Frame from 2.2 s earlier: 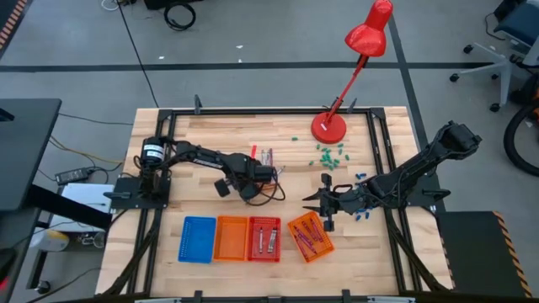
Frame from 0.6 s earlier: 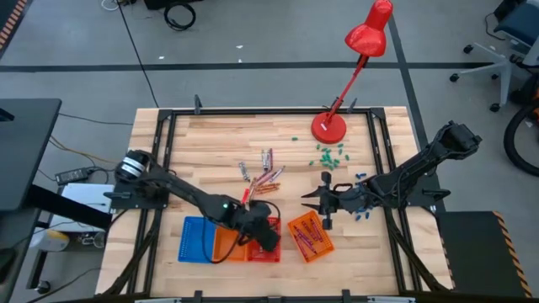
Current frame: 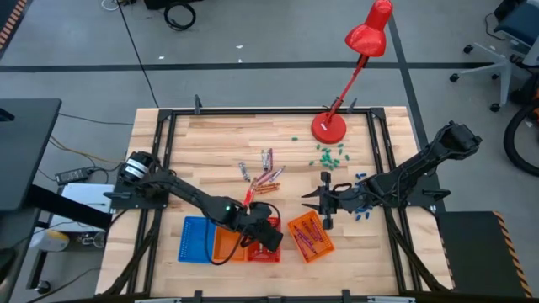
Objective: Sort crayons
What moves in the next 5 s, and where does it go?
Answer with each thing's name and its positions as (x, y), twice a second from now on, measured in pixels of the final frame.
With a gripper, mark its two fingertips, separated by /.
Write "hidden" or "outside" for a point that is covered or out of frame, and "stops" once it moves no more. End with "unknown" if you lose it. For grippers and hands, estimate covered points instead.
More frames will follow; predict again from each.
grey crayon: (245, 172) (245, 172) hidden hidden hidden hidden hidden hidden hidden (257, 172) (257, 172)
robot's left gripper: (271, 236)/(275, 238) (268, 212)/(273, 215) (246, 173)/(248, 180) (248, 169)/(246, 175) (245, 168)/(241, 173) (243, 168)/(240, 172) (243, 169)/(239, 172) (239, 174)/(238, 175) (241, 178)/(240, 179) (249, 188)/(248, 189) (273, 218)/(273, 218)

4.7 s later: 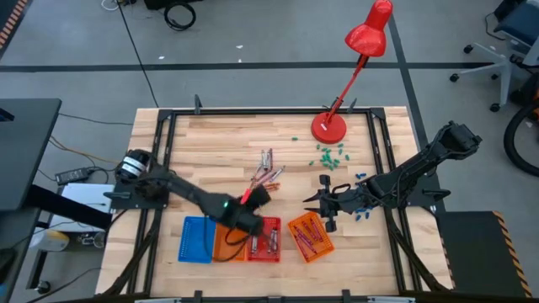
robot's left gripper: (258, 199)/(257, 199) (277, 225)/(276, 226) (273, 231)/(273, 233) (276, 235)/(276, 237) (271, 241)/(272, 243) (262, 233)/(266, 237) (263, 208)/(269, 213) (254, 172)/(260, 176) (255, 166)/(261, 170) stops

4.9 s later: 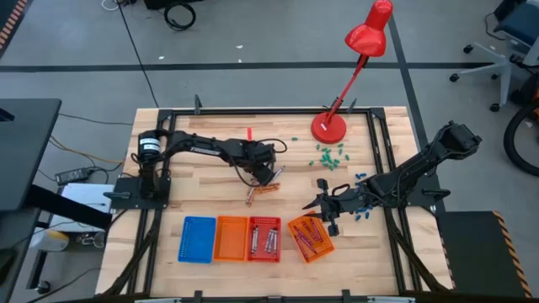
robot's left gripper: (256, 165)/(260, 169) (252, 168)/(255, 172) (249, 171)/(249, 172) (266, 193)/(266, 194) (272, 241)/(272, 243) (275, 239)/(274, 240) (274, 233)/(271, 234) (269, 226)/(267, 228) (271, 175)/(270, 175) (261, 149)/(263, 150) (261, 153)/(265, 157)
robot's right gripper: (304, 215)/(303, 210) (304, 215)/(303, 210) (304, 215)/(303, 210) (305, 215)/(303, 210) (304, 215)/(303, 209) (304, 215)/(303, 209) (302, 211)/(302, 205) (300, 207)/(300, 202) (300, 204)/(301, 198) (303, 204)/(303, 199) (304, 207)/(304, 202)

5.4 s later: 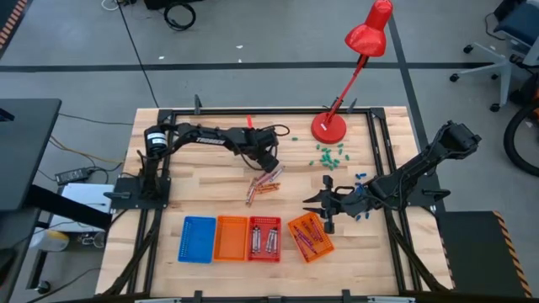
robot's left gripper: (261, 153)/(265, 157) (258, 154)/(262, 158) (254, 157)/(257, 161) (253, 155)/(255, 160) (254, 156)/(256, 161) (242, 164)/(241, 170) (258, 163)/(257, 169) (261, 150)/(264, 153) (262, 153)/(268, 158) (259, 156)/(264, 162) (260, 158)/(262, 161)
robot's right gripper: (303, 208)/(303, 202) (303, 208)/(303, 203) (303, 208)/(303, 203) (303, 208)/(303, 203) (304, 211)/(304, 206) (305, 214)/(305, 209) (311, 219)/(311, 214) stops

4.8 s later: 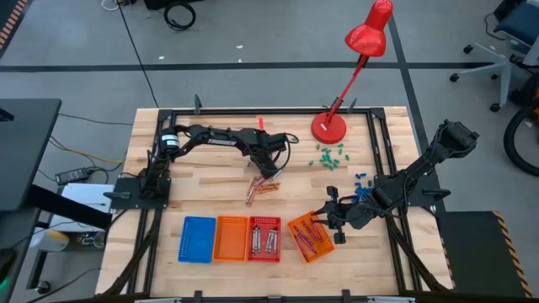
robot's left gripper: (260, 157)/(262, 161) (262, 158)/(263, 160) (256, 151)/(257, 153) (251, 144)/(255, 150) (251, 151)/(254, 156) (253, 154)/(253, 155) (257, 154)/(257, 154) (277, 187)/(277, 188) (291, 217)/(290, 218) (269, 233)/(268, 235) (265, 234)/(264, 235)

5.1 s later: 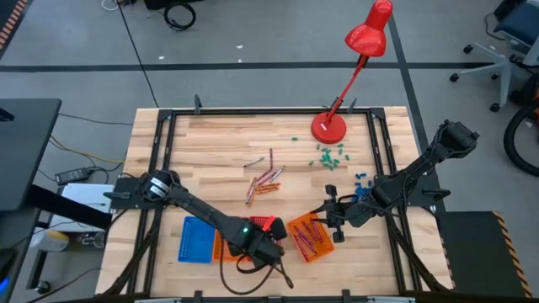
robot's left gripper: (266, 234)/(263, 235) (274, 220)/(268, 224) (272, 182)/(270, 188) (254, 155)/(256, 160) (259, 156)/(260, 160) (253, 160)/(254, 165) (252, 166)/(253, 167) (256, 165)/(256, 165) (266, 178)/(266, 179) (275, 220)/(274, 222) (271, 237)/(269, 238)

